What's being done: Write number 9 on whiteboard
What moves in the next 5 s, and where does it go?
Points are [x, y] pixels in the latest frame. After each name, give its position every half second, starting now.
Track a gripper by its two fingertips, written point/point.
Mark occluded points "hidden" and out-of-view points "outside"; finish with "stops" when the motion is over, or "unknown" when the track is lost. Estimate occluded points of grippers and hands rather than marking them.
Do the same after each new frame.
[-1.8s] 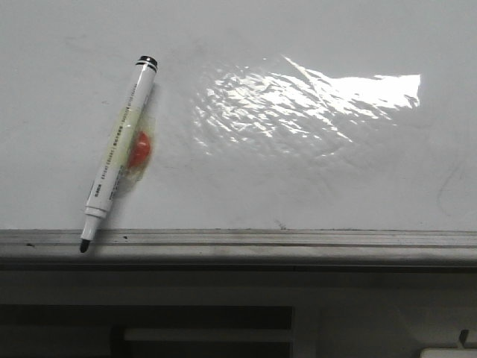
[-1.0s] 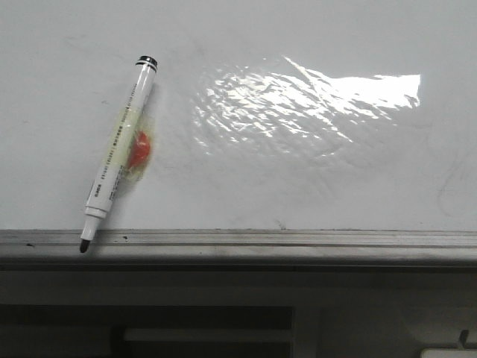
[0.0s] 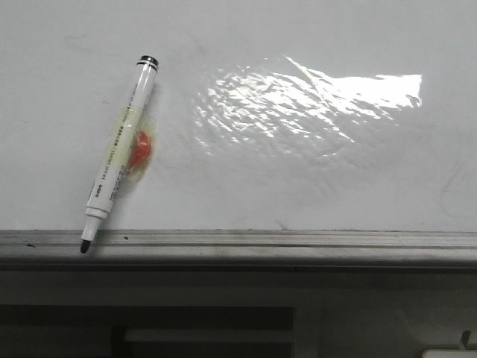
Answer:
white marker with taped red magnet: [120, 151] [120, 151] [120, 151] [120, 151] [120, 151] [120, 151] [120, 151] [146, 142] [185, 131] [235, 118] [240, 116]
left gripper: outside outside outside outside outside [101, 169]/[75, 165] [125, 197]/[98, 187] [142, 204]/[116, 189] [168, 207]/[143, 184] [207, 210]/[183, 177] [203, 204]/[179, 169]
right gripper: outside outside outside outside outside outside outside outside outside [352, 48]/[413, 41] [240, 65]/[291, 63]

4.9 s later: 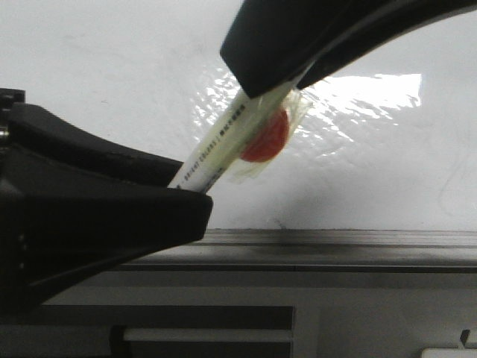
white marker with taped red magnet: [237, 127] [254, 72] [268, 41] [280, 24] [292, 7] [273, 21] [233, 55] [200, 81] [196, 76] [133, 92] [132, 108]
left gripper: [209, 217]/[185, 181] [182, 151]/[155, 120] [148, 106]/[121, 79] [111, 75]/[85, 51] [74, 44]/[48, 22] [94, 65]/[67, 39] [152, 121]/[122, 84] [198, 162]/[166, 120] [196, 146]/[161, 113] [147, 136]/[113, 125] [158, 141]/[119, 132]
right gripper: [236, 75]/[289, 73] [258, 26]/[301, 22] outside outside outside outside outside [194, 21]/[246, 31] [189, 16]/[241, 27] [164, 15]/[258, 54] [165, 19]/[261, 58]

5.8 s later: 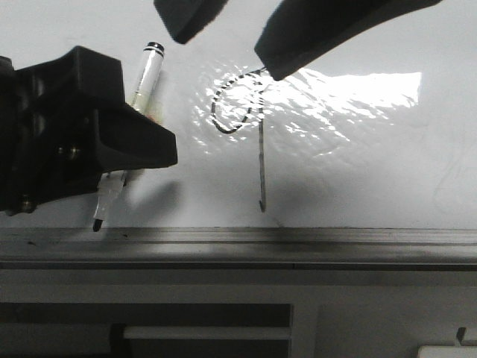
left gripper: [176, 149]/[128, 142] [135, 82]/[81, 125] outside outside outside outside outside outside outside outside outside

